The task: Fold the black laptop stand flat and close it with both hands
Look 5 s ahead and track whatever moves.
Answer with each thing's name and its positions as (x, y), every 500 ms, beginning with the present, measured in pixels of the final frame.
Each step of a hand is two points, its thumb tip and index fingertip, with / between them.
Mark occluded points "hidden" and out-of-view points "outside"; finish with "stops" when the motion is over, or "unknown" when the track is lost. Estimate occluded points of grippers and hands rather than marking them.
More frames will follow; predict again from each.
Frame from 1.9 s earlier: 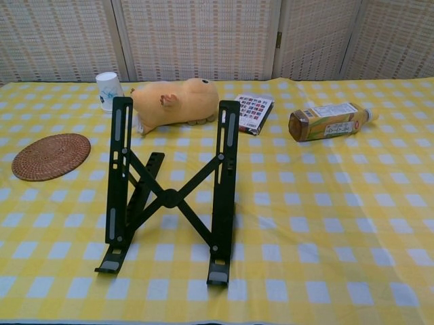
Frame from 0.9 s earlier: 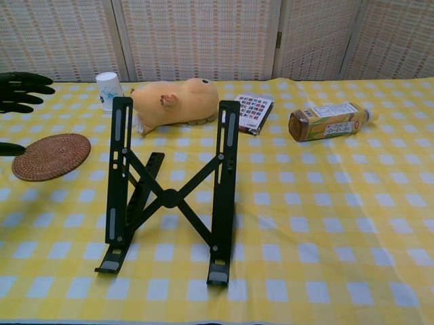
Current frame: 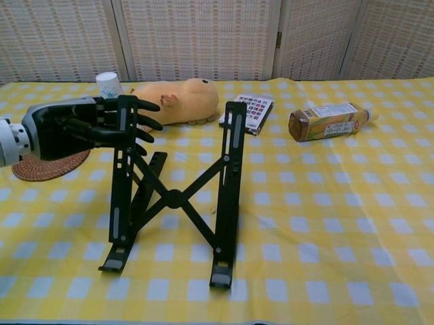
black laptop stand: (174, 192) (176, 193) (164, 199) (158, 205) (155, 209) (154, 213) stops
left robot hand: (133, 138)/(159, 108) (132, 123)/(153, 101) (85, 129)/(116, 102) (59, 143)/(97, 113) (50, 155)/(91, 122) (45, 165)/(88, 131) (49, 169)/(90, 135) (48, 169)/(90, 136) (49, 177)/(94, 136) (54, 199)/(107, 134) (71, 227)/(117, 169)
right robot hand: outside (424, 167)/(393, 93) (317, 157)/(279, 94) (244, 177)/(201, 116) (231, 193)/(188, 137) (232, 205)/(190, 158) (241, 208)/(200, 174) (243, 213)/(203, 183) (240, 218)/(202, 182) (245, 211)/(194, 153) (254, 177)/(200, 116)

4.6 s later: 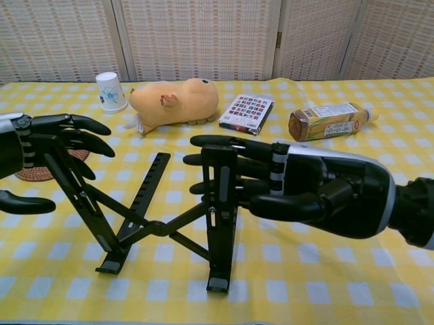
black laptop stand: (155, 214) (155, 214) (155, 214) (155, 214) (155, 214) (159, 215) (160, 215) (158, 215) (171, 202) (180, 213) (181, 217)
left robot hand: (55, 206)/(110, 133) (75, 232)/(118, 178) (92, 237)/(125, 199) (99, 235)/(127, 204) (99, 233)/(125, 208) (99, 235)/(125, 209) (95, 232)/(119, 204) (76, 213)/(104, 186) (57, 169)/(81, 148) (65, 148)/(87, 129) (95, 160)/(128, 124)
right robot hand: (250, 205)/(191, 141) (255, 170)/(202, 110) (251, 169)/(202, 111) (254, 170)/(206, 113) (258, 172)/(208, 116) (260, 176)/(211, 119) (254, 195)/(208, 129) (222, 208)/(191, 131) (209, 155)/(201, 93) (244, 105)/(242, 51) (275, 144)/(245, 73)

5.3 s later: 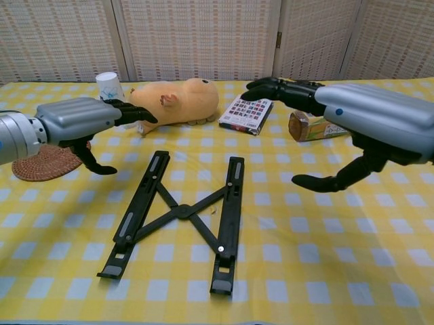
black laptop stand: (181, 217) (181, 217) (181, 217) (183, 217) (184, 218) (184, 218) (184, 217) (180, 214) (177, 215) (176, 221) (176, 227)
left robot hand: (116, 171)/(157, 122) (126, 179)/(165, 129) (139, 186)/(173, 134) (141, 186)/(175, 136) (142, 188)/(172, 138) (141, 188)/(170, 140) (141, 189)/(170, 142) (142, 190)/(172, 148) (147, 195)/(175, 153) (151, 200)/(176, 152) (137, 189)/(163, 132)
right robot hand: (292, 179)/(241, 97) (275, 211)/(226, 126) (261, 225)/(217, 143) (252, 231)/(210, 154) (239, 231)/(199, 160) (241, 231)/(203, 161) (242, 235)/(202, 161) (230, 230)/(191, 155) (219, 226)/(180, 150) (209, 224)/(170, 147) (217, 229)/(165, 156)

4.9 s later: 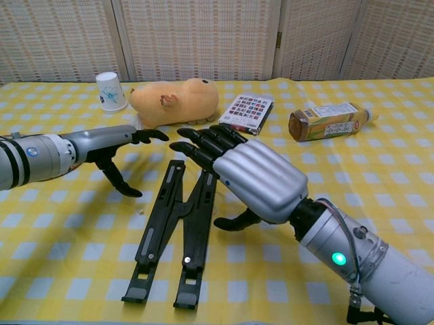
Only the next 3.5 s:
left robot hand: (142, 195)/(168, 139) (117, 163)/(140, 104) (108, 162)/(129, 104) (102, 162)/(121, 106) (100, 162)/(119, 106) (97, 162)/(115, 105) (85, 149)/(102, 91) (45, 123)/(59, 62)
right robot hand: (214, 222)/(170, 146) (227, 255)/(146, 198) (221, 247)/(139, 211) (212, 249)/(133, 222) (205, 243)/(137, 218) (199, 235)/(155, 218) (216, 211)/(156, 176) (297, 146)/(250, 78)

